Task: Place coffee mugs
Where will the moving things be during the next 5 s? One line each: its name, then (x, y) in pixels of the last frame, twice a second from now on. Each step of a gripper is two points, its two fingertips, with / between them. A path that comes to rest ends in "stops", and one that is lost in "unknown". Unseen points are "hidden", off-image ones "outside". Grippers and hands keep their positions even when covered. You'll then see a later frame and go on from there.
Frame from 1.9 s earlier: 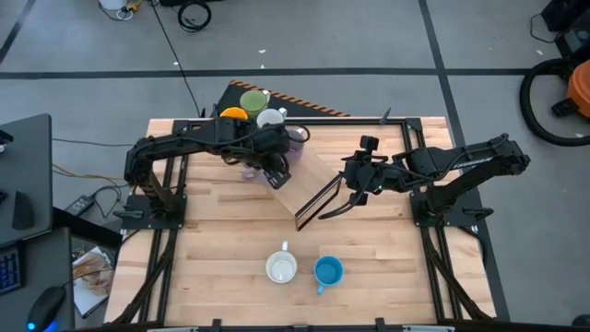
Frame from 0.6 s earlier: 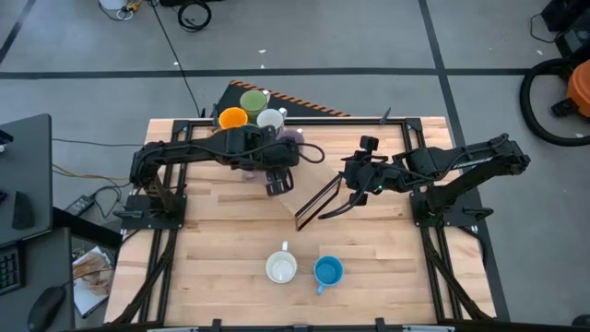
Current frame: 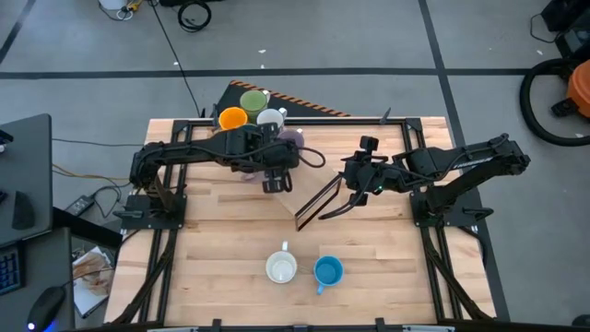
blue mug: (328, 271) (328, 271) (328, 271) (328, 271) (328, 271) (328, 271) (325, 269) (343, 242) hidden hidden hidden
robot's left gripper: (281, 151)/(283, 162) (296, 207)/(294, 218) (284, 258)/(282, 270) (282, 254)/(278, 266) (279, 246)/(275, 257) (276, 229)/(273, 238) (272, 206)/(269, 216) stops
robot's right gripper: (340, 171)/(342, 160) (341, 171)/(343, 160) (341, 176)/(343, 165) (345, 225)/(342, 214) (343, 261)/(339, 250) (346, 284)/(339, 275) (340, 276)/(336, 271) (350, 254)/(350, 254) (367, 227)/(367, 227) (369, 192)/(369, 192) (367, 172)/(367, 172)

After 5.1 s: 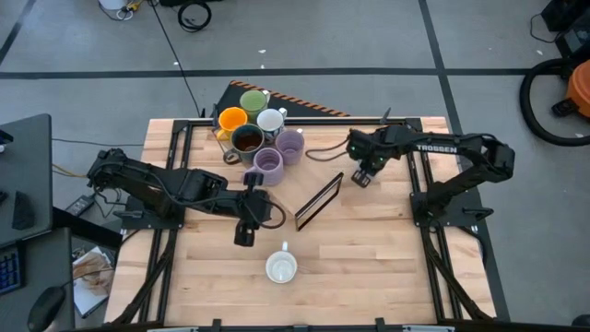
blue mug: hidden (368, 159) hidden hidden hidden (372, 164) (372, 165) (372, 165) (372, 165) (369, 169) (377, 167)
robot's right gripper: (367, 169)/(367, 169) (362, 165)/(365, 161) (377, 168)/(377, 159) (376, 169)/(376, 165) (369, 173)/(371, 171) (375, 173)/(376, 166) (386, 167)/(383, 161) (389, 167)/(385, 161) (380, 174)/(378, 171) (371, 180)/(371, 178) (371, 181)/(372, 180)

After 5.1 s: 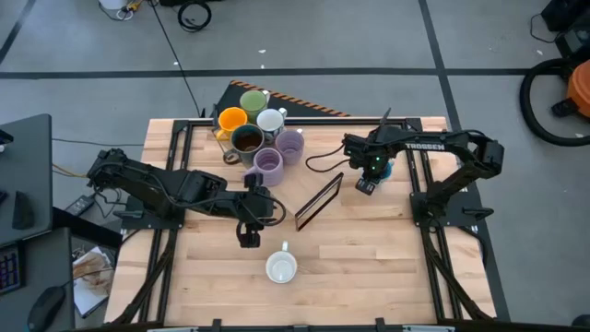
blue mug: (378, 167) (375, 166) (373, 165) (372, 165) (371, 164) (366, 158) (352, 151) (329, 163) (320, 166) stops
robot's right gripper: (371, 182)/(372, 180) (367, 177)/(369, 171) (377, 179)/(377, 169) (368, 180)/(370, 172) (366, 178)/(367, 175) (364, 172)/(364, 171) (352, 158)/(353, 157) (332, 169)/(333, 167) (321, 175)/(322, 173) (317, 178)/(318, 173) (329, 177)/(327, 169)

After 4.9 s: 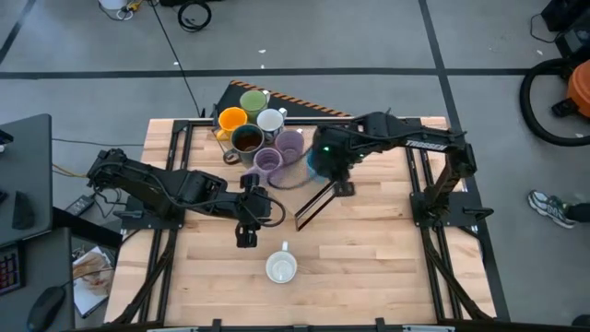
robot's right gripper: (324, 177)/(323, 170) (342, 168)/(337, 163) (337, 166)/(330, 162) (331, 169)/(329, 167) (329, 171)/(329, 171) (328, 173)/(327, 172) (327, 174)/(327, 173) (329, 170)/(328, 169) (328, 172)/(327, 168) (325, 174)/(323, 169) (322, 178)/(320, 169)

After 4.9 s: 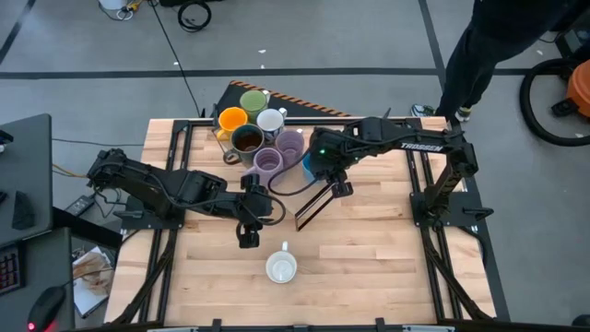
white mug: (281, 267) (281, 267) (281, 267) (281, 267) (281, 267) (281, 265) (278, 259) (277, 252) hidden (265, 219) (275, 214)
robot's left gripper: (273, 209)/(273, 219) (272, 217)/(271, 227) (266, 234)/(265, 245) (277, 264)/(276, 275) (267, 274)/(262, 283) (270, 261)/(263, 265) (270, 252)/(264, 254) (265, 262)/(263, 263) (270, 255)/(270, 256) (266, 231)/(267, 232) (273, 213)/(274, 214)
robot's right gripper: (322, 178)/(320, 169) (334, 177)/(332, 166) (347, 189)/(347, 177) (357, 205)/(357, 193) (356, 226)/(355, 214) (356, 231)/(355, 220) (354, 233)/(353, 221) (353, 231)/(352, 219) stops

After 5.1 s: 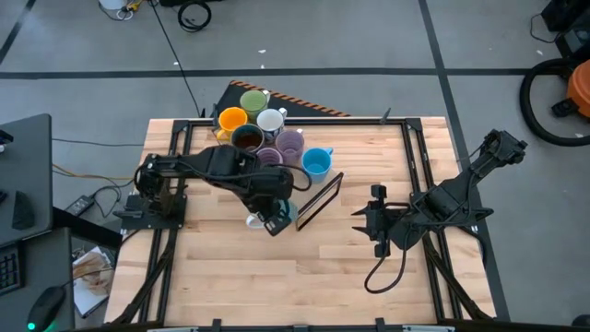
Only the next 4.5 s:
white mug: (277, 212) (281, 201) (283, 195) (285, 194) (286, 194) (288, 194) (292, 191) (295, 189) (298, 186) (299, 184)
robot's left gripper: (275, 214)/(276, 215) (275, 201)/(276, 202) (281, 196)/(282, 197) (284, 197)/(285, 198) (286, 197)/(287, 198) (287, 198)/(288, 199) (291, 197)/(292, 199) (292, 195)/(296, 202) (295, 193)/(299, 201) (295, 188)/(298, 196)

